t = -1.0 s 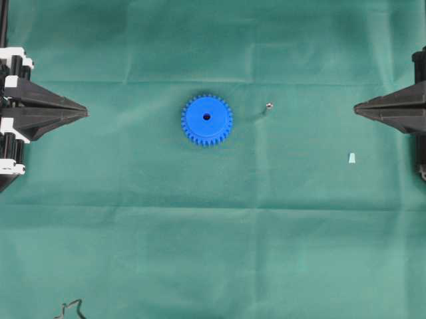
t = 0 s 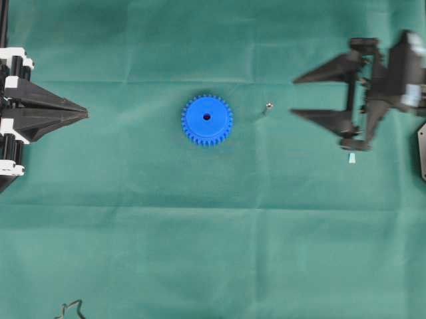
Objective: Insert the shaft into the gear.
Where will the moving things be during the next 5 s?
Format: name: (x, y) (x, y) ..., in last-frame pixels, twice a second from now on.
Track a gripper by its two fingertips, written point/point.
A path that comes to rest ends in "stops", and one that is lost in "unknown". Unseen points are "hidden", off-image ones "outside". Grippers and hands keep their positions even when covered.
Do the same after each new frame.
small metal shaft: (268, 107) (268, 107) (268, 107) (268, 106) (267, 103) (264, 99) (235, 102) (203, 104) (206, 111) (205, 112) (206, 115)
right gripper: (293, 82)/(290, 111) (264, 83)/(260, 114) (266, 88)/(260, 115) (265, 95)/(263, 108) (263, 96)/(262, 105) (259, 93)/(258, 102) (229, 96)/(229, 105) (197, 98)/(197, 108) (199, 106)/(199, 114) (199, 107)/(199, 115) (201, 107)/(200, 119)

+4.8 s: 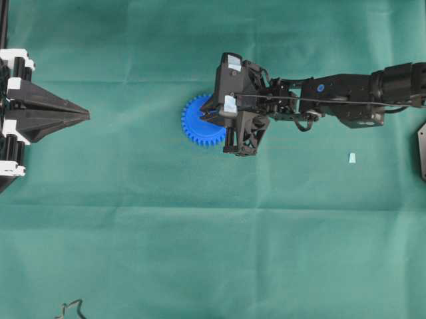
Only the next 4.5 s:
right gripper: (200, 110)/(200, 118) (202, 102)/(200, 121) (203, 94)/(200, 124) (211, 86)/(208, 123) (246, 80)/(243, 120) (304, 78)/(301, 121) (322, 79)/(319, 121) stops

